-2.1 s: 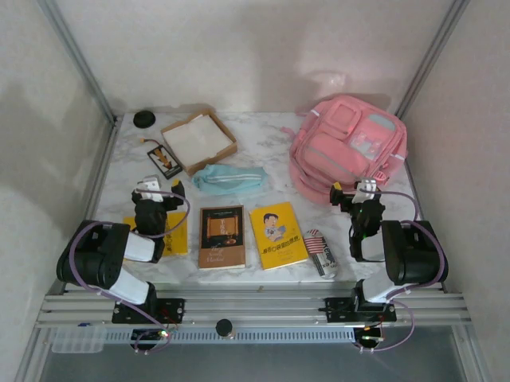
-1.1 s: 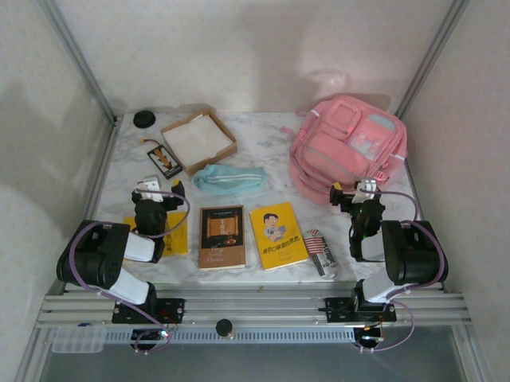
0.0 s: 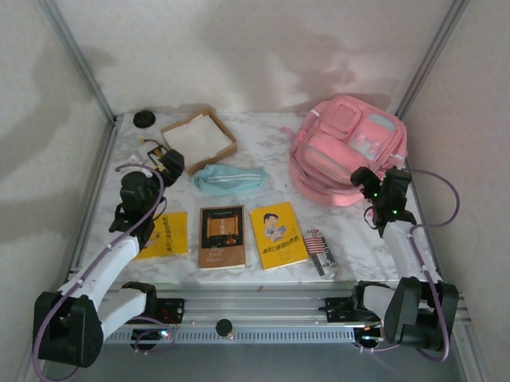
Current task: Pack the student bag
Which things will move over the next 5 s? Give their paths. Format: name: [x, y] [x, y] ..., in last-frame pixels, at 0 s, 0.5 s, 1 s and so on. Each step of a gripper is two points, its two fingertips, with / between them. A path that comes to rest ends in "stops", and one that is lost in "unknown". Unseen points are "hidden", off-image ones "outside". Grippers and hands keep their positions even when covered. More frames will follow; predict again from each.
pink backpack: [347, 150] [347, 150] [341, 148] [325, 147] [309, 149] stops
light blue pencil case: [229, 180] [229, 180] [229, 180] [224, 181] [211, 184] stops
robot's left gripper: [160, 167]/[176, 152] [219, 181]/[236, 169] [233, 182]/[252, 171] [217, 180]/[239, 168] [234, 185]/[256, 176] [284, 200]/[310, 199] [300, 206]/[323, 205] [306, 195]/[327, 198] [313, 184]/[329, 191] [314, 168]/[324, 171] [317, 168]/[318, 169]
robot's right gripper: [359, 174]/[378, 193] [351, 191]/[363, 210] [336, 187]/[340, 194] [291, 185]/[292, 186] [299, 168]/[312, 178] [331, 188]/[340, 201] [335, 182]/[336, 184] [335, 163]/[335, 164] [330, 157]/[331, 157] stops

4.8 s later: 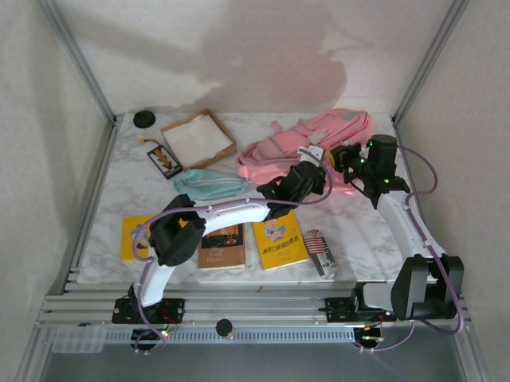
pink backpack: [308, 150] [311, 149] [315, 149] [316, 149] [316, 149] [317, 150] [318, 153] [320, 155] [321, 154] [313, 152] [310, 150]
robot's left gripper: [319, 165]/[321, 166] [308, 172]/[309, 172] [283, 183]/[284, 183] [300, 186]/[301, 186] [301, 190]/[302, 190] [281, 188]/[282, 188] [269, 184]/[270, 184] [274, 189]/[275, 189] [275, 187]/[276, 187] [272, 186]/[272, 186] [261, 175]/[261, 175]
robot's right gripper: [329, 152]/[329, 153] [328, 156]/[329, 157] [346, 158]/[346, 159] [330, 165]/[339, 189] [315, 177]/[317, 196] [330, 184]/[331, 186] [350, 165]/[360, 184] [306, 185]/[317, 209] [298, 193]/[301, 205] [317, 197]/[317, 198] [347, 187]/[347, 188]

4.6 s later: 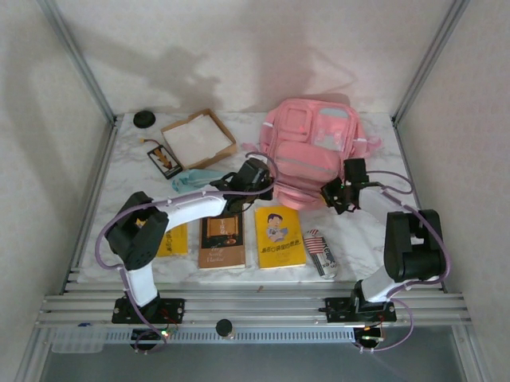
flag-patterned case: [320, 254] [320, 254] [320, 254] [320, 254] [320, 254] [320, 254] [320, 254] [320, 251] [320, 247] [322, 241] [323, 240]
robot's left gripper: [268, 183]/[269, 183] [261, 171]/[261, 171] [254, 155]/[255, 155] [230, 155]/[246, 152] [248, 208]/[267, 203] [249, 229]/[267, 224] [249, 232]/[267, 227] [253, 231]/[268, 228] stops
robot's right gripper: [324, 197]/[324, 198] [348, 184]/[348, 185] [340, 183]/[341, 183] [327, 173]/[338, 183] [294, 201]/[315, 208] [283, 224]/[305, 231] [285, 246]/[309, 255] [285, 242]/[307, 250] [282, 241]/[304, 250] [285, 238]/[310, 244] [280, 241]/[300, 246]

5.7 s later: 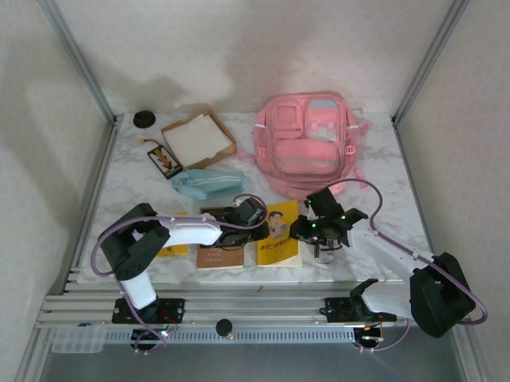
pink backpack: [307, 146] [307, 146] [307, 146] [307, 146] [307, 146] [307, 146] [307, 146] [307, 146] [306, 147] [298, 150] [270, 156]
yellow book with cartoon man: [278, 234] [274, 220] [269, 207] [268, 196] [273, 188] [282, 183] [299, 174] [343, 161] [379, 171] [365, 170] [348, 163]
light blue pencil case: [210, 184] [210, 184] [210, 184] [210, 184] [210, 184] [210, 184] [210, 184] [210, 184] [210, 184] [207, 185] [199, 188]
cardboard box with white lining: [199, 141] [199, 141] [199, 141] [199, 141] [199, 141] [199, 141] [199, 141] [199, 141] [199, 141] [196, 141] [181, 143]
small black pack with gold figure: [164, 162] [164, 162] [164, 162] [164, 162] [164, 162] [164, 162] [164, 162] [164, 162] [164, 162] [160, 162] [142, 166]
robot's left gripper: [257, 232]/[265, 230] [248, 216]/[265, 210] [243, 215]/[260, 203] [256, 203]/[260, 193] [260, 199]/[261, 197] [273, 192]/[273, 191] [280, 187]/[281, 185] [277, 155]/[291, 157] [290, 157]/[305, 165] [279, 171]/[293, 175] [269, 181]/[286, 186]
robot's right gripper: [291, 235]/[296, 236] [291, 224]/[292, 224] [283, 202]/[283, 202] [287, 194]/[288, 194] [291, 195]/[295, 198] [293, 193]/[300, 204] [303, 189]/[304, 191] [350, 171]/[352, 173] [376, 179]/[379, 182] [360, 177]/[362, 179] [348, 172]/[350, 174]

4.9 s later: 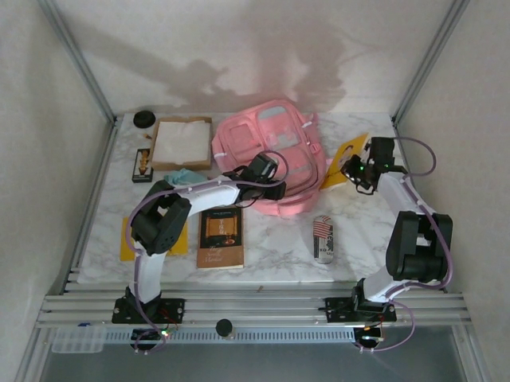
yellow book with cartoon man: [345, 162] [353, 165] [351, 163] [351, 160] [343, 160] [324, 161] [291, 166] [285, 162] [280, 158] [276, 154] hidden
robot's left gripper: [265, 185]/[281, 189] [274, 171]/[289, 185] [279, 175]/[289, 188] [284, 173]/[285, 174] [279, 133]/[279, 133] [277, 129]/[277, 129] [278, 132]/[278, 132] [277, 131]/[278, 131] [279, 132]/[279, 132] stops
robot's right gripper: [344, 170]/[346, 172] [354, 171]/[357, 173] [352, 173]/[354, 175] [353, 172]/[356, 174] [337, 172]/[339, 174] [334, 168]/[336, 170] [291, 170]/[292, 172] [282, 156]/[295, 165] [281, 178]/[294, 189] [278, 166]/[286, 175] [284, 144]/[289, 151]

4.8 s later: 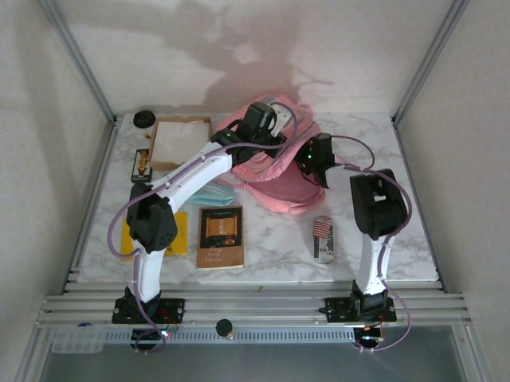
brown and black book: [221, 237] [221, 237] [221, 237] [221, 237] [221, 237] [221, 236] [221, 236] [226, 220] [230, 204] [235, 188] [242, 182]
robot's left gripper: [280, 136]/[281, 137] [279, 135]/[279, 135] [252, 155]/[268, 158] [193, 226]/[214, 218] [197, 240]/[213, 233] [199, 241]/[214, 234] [198, 238]/[216, 230] [194, 208]/[213, 196] [223, 204]/[231, 197] [227, 198]/[229, 197] [240, 190]/[241, 188]
robot's right gripper: [289, 148]/[295, 156] [294, 158]/[301, 167] [311, 172]/[324, 182] [243, 237]/[262, 239] [231, 239]/[245, 241] [233, 238]/[240, 238] [234, 234]/[234, 234] [248, 202]/[248, 202] [253, 191]/[253, 191] [254, 190]/[258, 192] [255, 191]/[263, 201]

